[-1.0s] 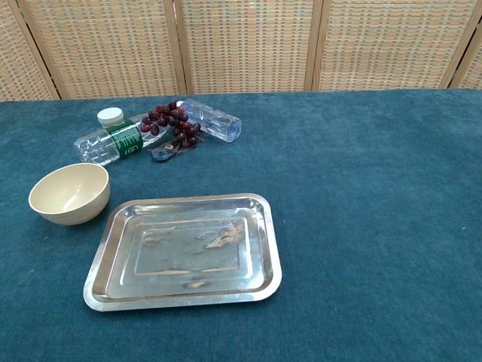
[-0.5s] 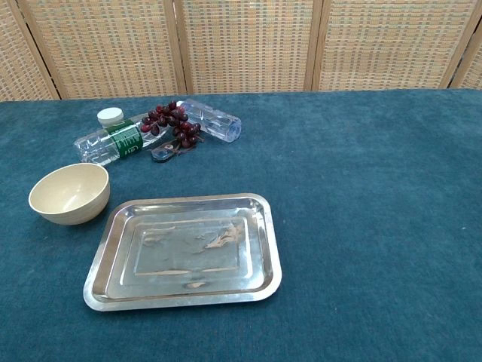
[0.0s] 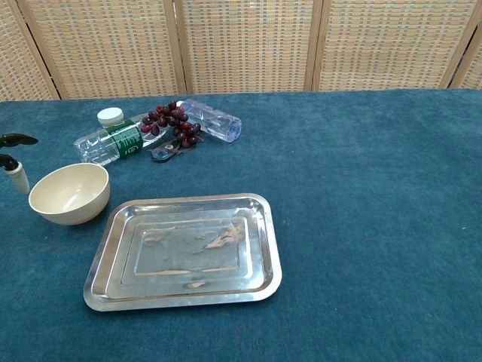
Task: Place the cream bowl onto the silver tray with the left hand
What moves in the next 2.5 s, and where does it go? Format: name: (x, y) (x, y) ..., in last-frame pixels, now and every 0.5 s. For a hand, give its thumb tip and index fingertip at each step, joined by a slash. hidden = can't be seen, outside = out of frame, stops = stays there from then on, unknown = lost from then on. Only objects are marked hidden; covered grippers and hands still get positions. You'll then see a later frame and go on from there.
cream bowl: (70, 194) (70, 194) (64, 176) (107, 191) (152, 220) (164, 233)
five-fingered robot hand: (0, 220)/(25, 192) (31, 219)/(45, 204) (40, 202)/(46, 193) (75, 216)/(77, 208) (114, 243)/(116, 237) (86, 233)/(122, 170)

